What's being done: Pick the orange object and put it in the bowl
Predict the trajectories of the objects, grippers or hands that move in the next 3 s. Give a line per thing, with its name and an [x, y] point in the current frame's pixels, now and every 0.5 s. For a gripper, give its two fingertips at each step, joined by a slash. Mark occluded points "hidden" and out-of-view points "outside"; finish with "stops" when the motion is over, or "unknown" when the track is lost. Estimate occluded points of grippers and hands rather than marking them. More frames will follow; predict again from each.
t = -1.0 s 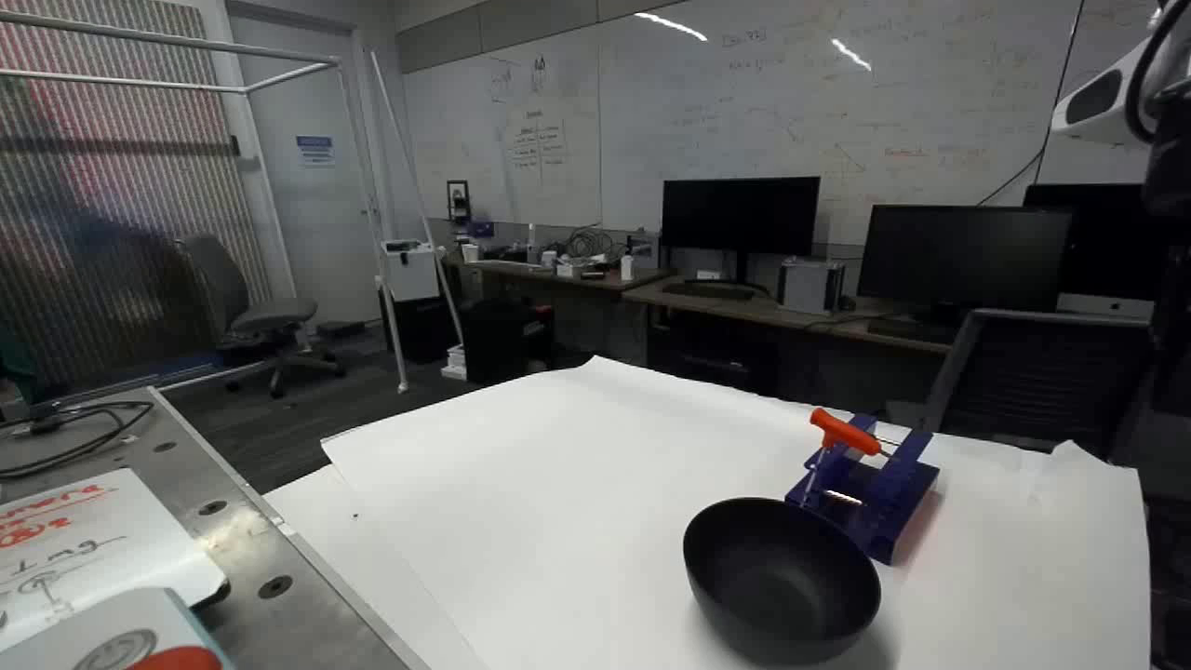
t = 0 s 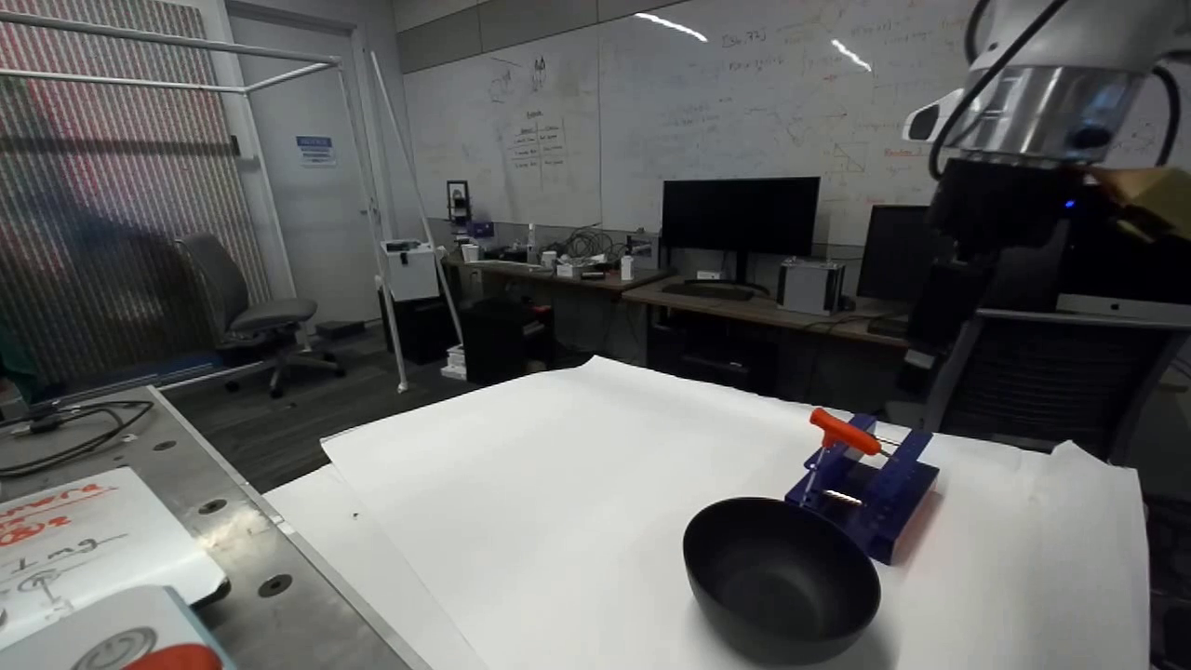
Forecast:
orange T-handle hex key: [837, 445] [837, 445] [837, 445] [831, 405] [825, 365] [832, 371] [823, 473]
blue tool rack: [863, 491] [863, 491] [863, 491] [850, 490] [837, 488] stops
black robot gripper: [910, 393]/[968, 376] [825, 413]/[868, 393] [813, 439]/[856, 419] [818, 397]/[848, 380] [822, 355]/[840, 342] [827, 359]/[845, 346] [818, 459]/[838, 446]

